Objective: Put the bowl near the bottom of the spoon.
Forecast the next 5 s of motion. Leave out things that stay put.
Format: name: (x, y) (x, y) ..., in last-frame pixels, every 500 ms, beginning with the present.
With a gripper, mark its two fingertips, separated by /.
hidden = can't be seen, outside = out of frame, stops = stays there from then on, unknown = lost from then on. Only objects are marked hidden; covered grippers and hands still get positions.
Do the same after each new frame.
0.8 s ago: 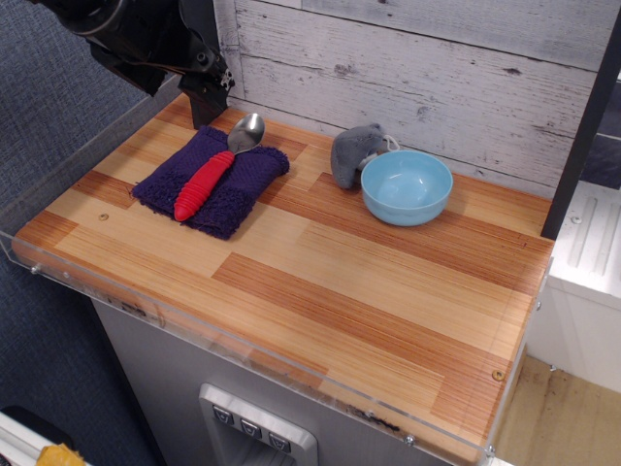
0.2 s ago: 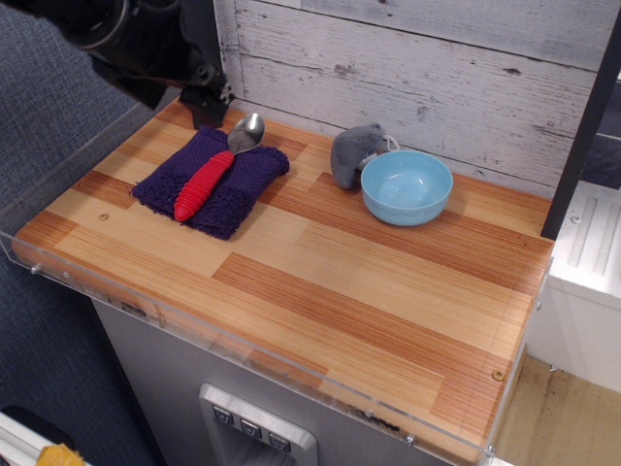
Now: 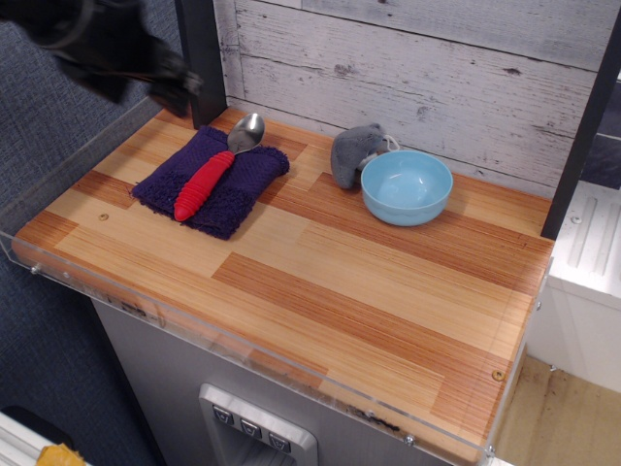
light blue bowl: (407, 187) (407, 187) (407, 187) (407, 187) (407, 187) (407, 187) (407, 187) (402, 196) (399, 204) (391, 213) (380, 159)
black robot gripper: (117, 102)/(180, 116) (111, 127)/(180, 116) (183, 171)/(260, 165) (221, 181)/(293, 171) (259, 191)/(327, 177) (297, 201)/(360, 183) (321, 214)/(383, 196) (326, 231)/(378, 216) (341, 230)/(368, 220) (339, 230)/(356, 223) (324, 179)/(343, 172)

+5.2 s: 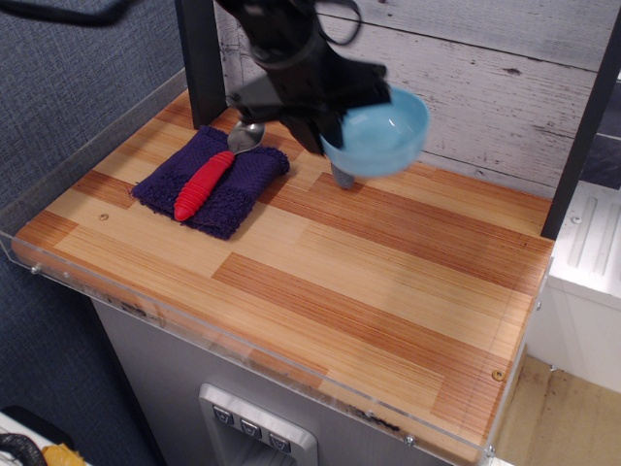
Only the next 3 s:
light blue bowl: (376, 131) (290, 123) (223, 171) (203, 220) (202, 230) (193, 243) (192, 249)
black robot gripper: (318, 153)/(338, 147) (234, 150)/(254, 143) (171, 194)/(189, 189) (153, 239)/(170, 236) (153, 252)/(174, 252) (131, 262)/(187, 260) (131, 216)/(200, 212)

